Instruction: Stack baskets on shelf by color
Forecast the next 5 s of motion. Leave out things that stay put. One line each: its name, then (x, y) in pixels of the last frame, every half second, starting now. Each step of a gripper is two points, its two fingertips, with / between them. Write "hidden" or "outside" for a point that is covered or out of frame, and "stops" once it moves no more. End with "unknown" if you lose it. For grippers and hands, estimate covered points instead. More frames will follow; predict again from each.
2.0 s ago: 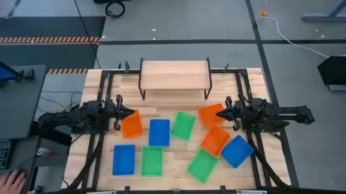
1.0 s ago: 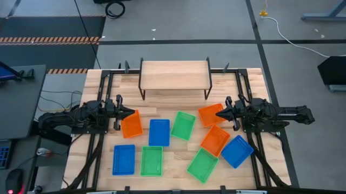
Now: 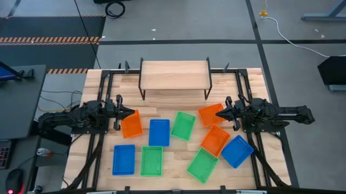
robot's left gripper: (135, 111)/(135, 112) (135, 111)/(135, 112) (133, 109)/(133, 110) (131, 106)/(131, 107) (131, 102)/(131, 108) (133, 98)/(133, 105) (141, 100)/(141, 106) stops
robot's right gripper: (215, 114)/(215, 114) (215, 114)/(215, 114) (215, 114)/(215, 114) (216, 113)/(216, 113) (220, 109)/(220, 109) (221, 107)/(220, 106) (215, 103)/(215, 98) (203, 104)/(205, 99) (197, 117)/(201, 112) (199, 123)/(205, 119) (202, 121)/(206, 117)

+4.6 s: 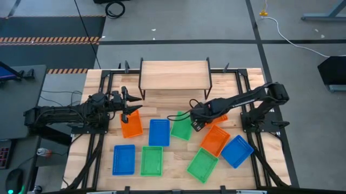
orange plastic basket: (212, 115) (216, 110) (220, 106) (224, 90) (208, 75) (199, 71) stops
robot's right gripper: (200, 123)/(205, 119) (203, 120)/(206, 118) (214, 115)/(214, 115) (217, 100)/(217, 100) (200, 85)/(201, 85) (197, 85)/(197, 85) (199, 84)/(199, 83) (199, 85)/(199, 82) (200, 83)/(200, 80) (199, 84)/(200, 80) (193, 91)/(195, 84)

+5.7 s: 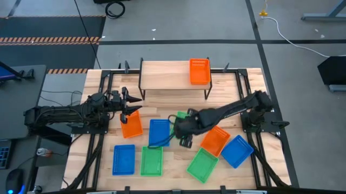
green plastic basket: (183, 126) (183, 126) (183, 126) (184, 122) (177, 105) (174, 92) (175, 84) (177, 76) (177, 73) stops
robot's right gripper: (182, 133)/(184, 126) (179, 142)/(181, 135) (180, 138)/(182, 133) (182, 134)/(182, 134) (175, 121)/(175, 121) (175, 99)/(175, 99) (177, 85)/(177, 84) (178, 85)/(178, 85) (177, 85)/(177, 83) (170, 95)/(171, 89) (162, 132)/(162, 126)

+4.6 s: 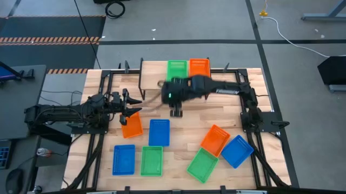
blue plastic basket: (159, 133) (159, 133) (159, 133) (159, 133) (159, 131) (158, 124) (156, 108) (154, 92) (153, 81) (153, 75) (153, 76)
robot's right gripper: (169, 104)/(169, 98) (161, 137)/(161, 130) (165, 149)/(165, 142) (163, 151)/(163, 144) (166, 147)/(166, 141) (164, 140)/(164, 140) (164, 127)/(164, 127) (160, 105)/(160, 104) (159, 90)/(159, 90) (159, 87)/(159, 86) (159, 88)/(159, 86)

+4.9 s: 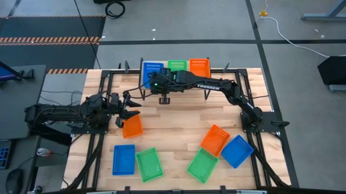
robot's left gripper: (141, 106)/(140, 112) (141, 106)/(140, 112) (141, 106)/(140, 112) (143, 107)/(142, 114) (143, 116)/(142, 122) (143, 116)/(142, 122) (143, 116)/(143, 122) (143, 120)/(142, 126) (143, 122)/(142, 129) (144, 126)/(143, 133) (145, 126)/(143, 132)
robot's right gripper: (159, 87)/(159, 86) (156, 86)/(157, 83) (156, 86)/(156, 83) (154, 101)/(155, 94) (171, 120)/(172, 112) (183, 134)/(184, 127) (190, 145)/(193, 138) (192, 167)/(196, 160) (193, 181)/(197, 175) (196, 182)/(200, 175) (196, 177)/(199, 172)

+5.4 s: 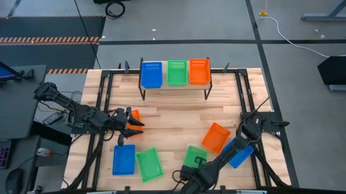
green plastic basket: (195, 162) (182, 136) (177, 102) (174, 75) (176, 66) stops
robot's left gripper: (145, 125)/(144, 132) (145, 126)/(143, 133) (146, 127)/(145, 133) (145, 117)/(145, 124) (145, 112)/(146, 119) stops
robot's right gripper: (193, 177)/(193, 177) (182, 152)/(182, 152) (177, 116)/(177, 116) (174, 89)/(174, 89) (176, 81)/(176, 81) (175, 81)/(175, 80) (175, 81)/(175, 78) (175, 80)/(176, 77) (176, 78)/(176, 78) (175, 81)/(175, 78) (178, 81)/(178, 79)

